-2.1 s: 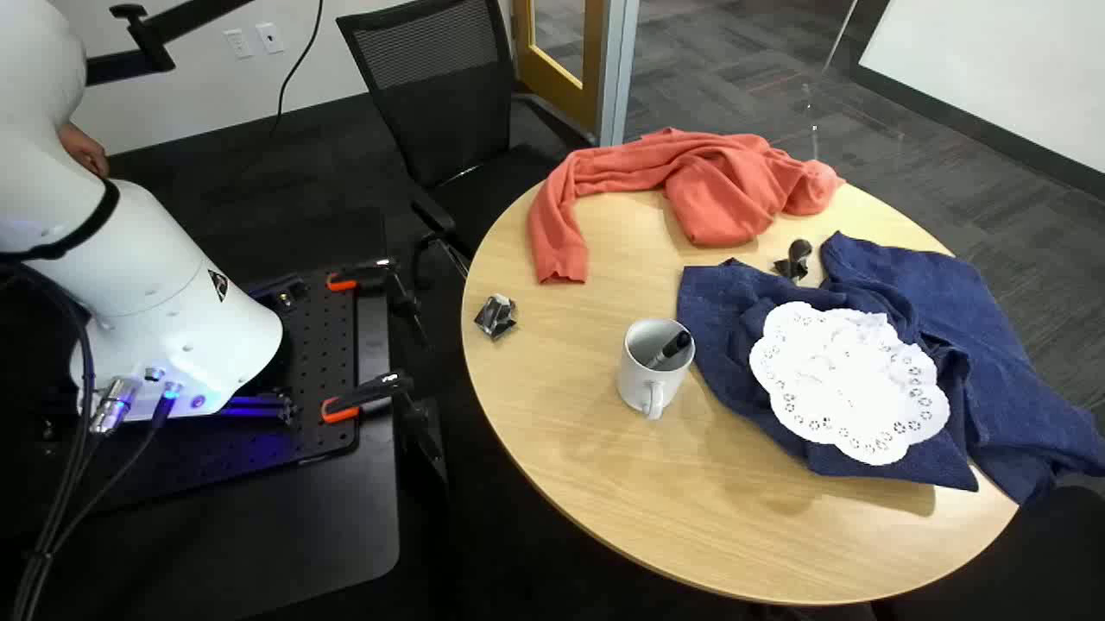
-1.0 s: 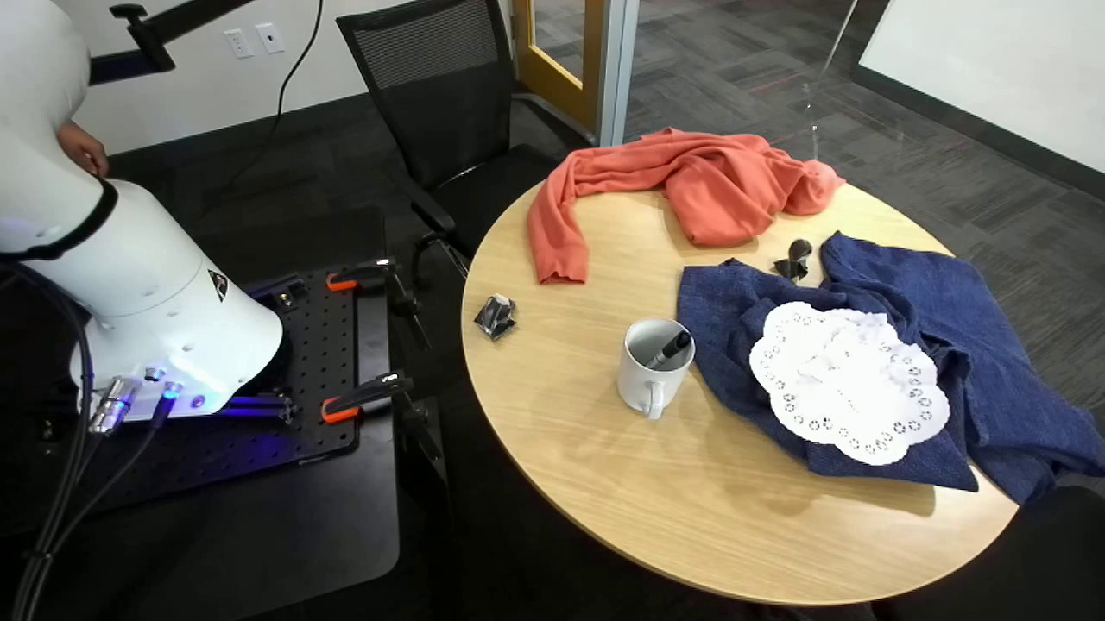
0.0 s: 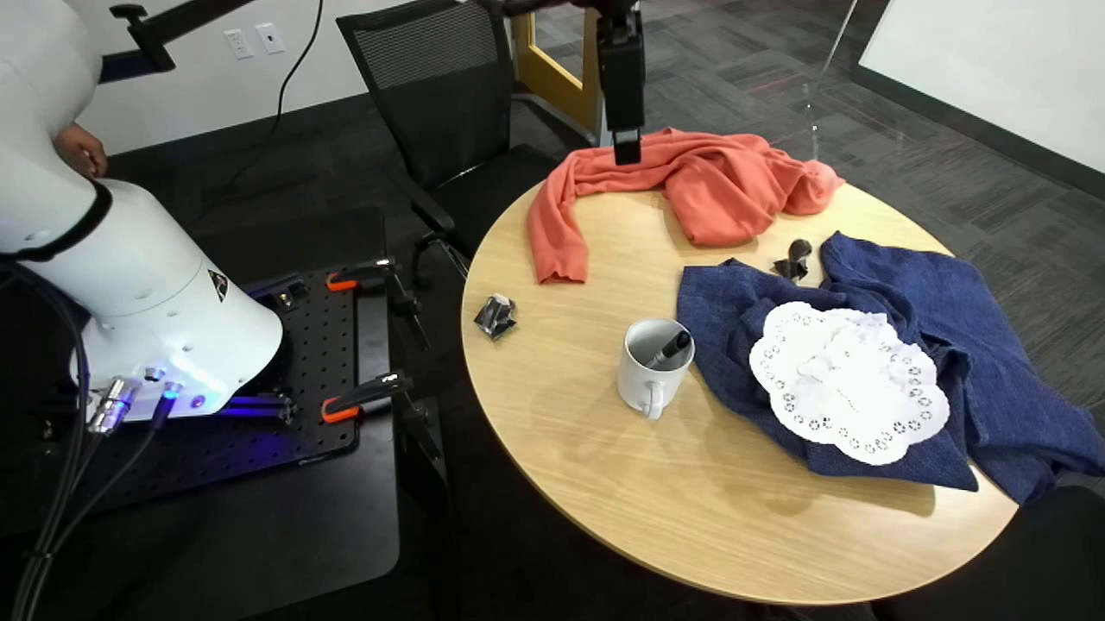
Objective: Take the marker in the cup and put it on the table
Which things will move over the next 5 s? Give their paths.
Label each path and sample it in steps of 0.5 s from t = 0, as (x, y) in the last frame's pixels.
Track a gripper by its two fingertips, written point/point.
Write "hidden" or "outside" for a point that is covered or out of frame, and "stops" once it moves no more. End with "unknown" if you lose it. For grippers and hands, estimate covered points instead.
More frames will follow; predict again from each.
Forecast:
gripper: (633, 158)/(628, 109) (636, 168)/(631, 118) (660, 210)/(652, 160) (653, 285)/(646, 234) (648, 309)/(643, 267) (648, 329)/(644, 296) (653, 339)/(650, 311) (655, 343)/(653, 320) (658, 348)/(658, 324) (665, 356)/(664, 332) (670, 363)/(669, 337)

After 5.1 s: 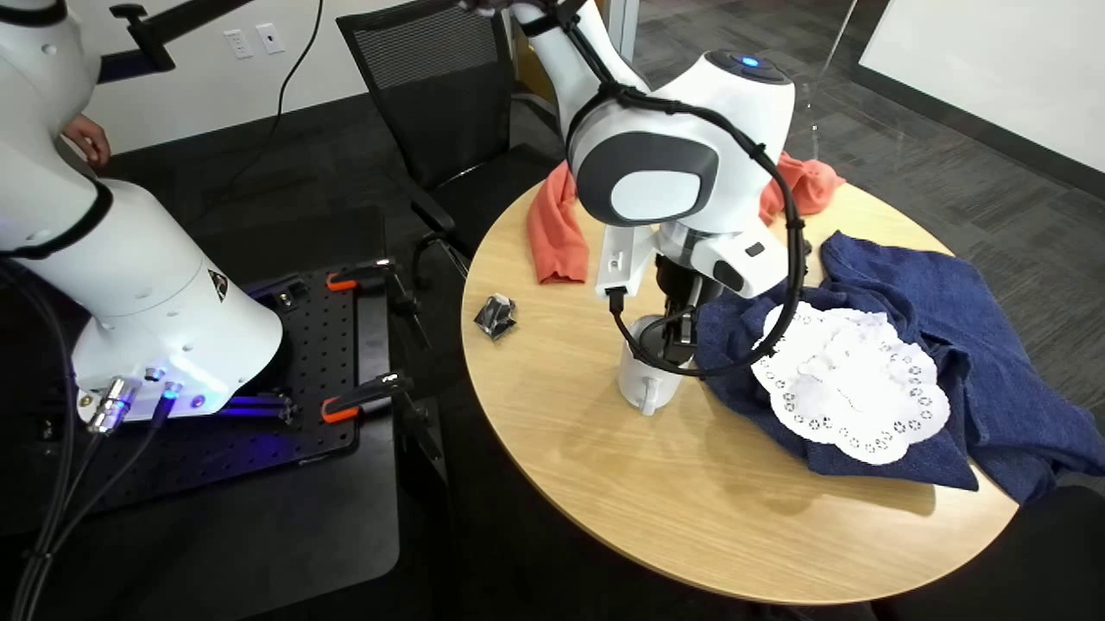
black and grey marker: (660, 357) (664, 357) (673, 343) (680, 298) (679, 228) (648, 233) (613, 248) (606, 262) (604, 276) (603, 292) (606, 309)
gripper: (671, 364)/(670, 339) (679, 361)/(678, 348) (693, 349)/(692, 336) (713, 290)/(710, 275) (711, 206)/(706, 193) (670, 212)/(664, 202) (632, 232)/(625, 223) (612, 232)/(604, 225) (619, 252)/(611, 245) (622, 275)/(614, 269) (626, 290)/(615, 282)

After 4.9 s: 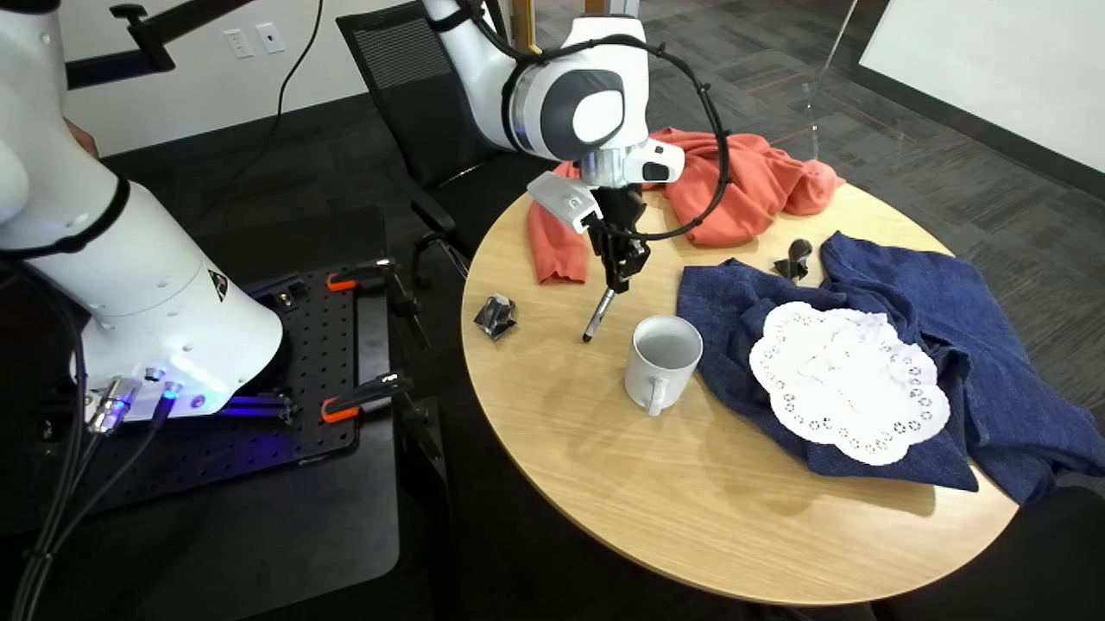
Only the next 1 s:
gripper: (622, 289)/(614, 283) (638, 283)/(615, 265) (659, 243)/(626, 219)

